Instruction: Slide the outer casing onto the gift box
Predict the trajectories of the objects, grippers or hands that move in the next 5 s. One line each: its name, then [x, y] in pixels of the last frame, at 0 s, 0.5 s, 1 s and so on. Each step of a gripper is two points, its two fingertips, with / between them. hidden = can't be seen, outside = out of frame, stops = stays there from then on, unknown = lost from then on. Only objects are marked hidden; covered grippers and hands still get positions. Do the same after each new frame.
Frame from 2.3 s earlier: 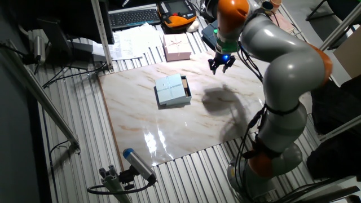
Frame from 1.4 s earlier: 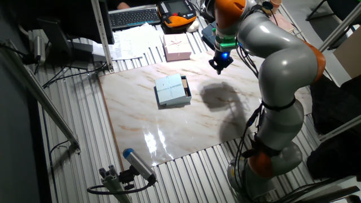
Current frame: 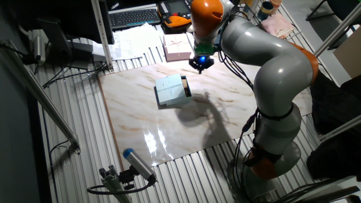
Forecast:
gripper: [200, 72]/[200, 72] [194, 74]/[194, 74] [194, 74]/[194, 74] [194, 74]/[194, 74] [193, 74]/[193, 74] [183, 74]/[183, 74] [173, 80]/[173, 80] [163, 84]/[163, 84] [158, 87]/[158, 87] [157, 89]/[157, 89] [156, 92]/[156, 92]

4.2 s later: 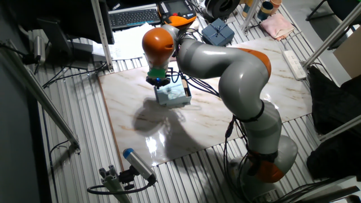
gripper: [158, 87]/[158, 87] [156, 91]/[156, 91] stops

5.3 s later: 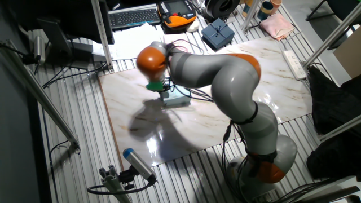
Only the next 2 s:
gripper: [159, 92]/[159, 92] [162, 90]/[162, 90] [164, 87]/[164, 87] [170, 82]/[170, 82] [180, 75]/[180, 75]

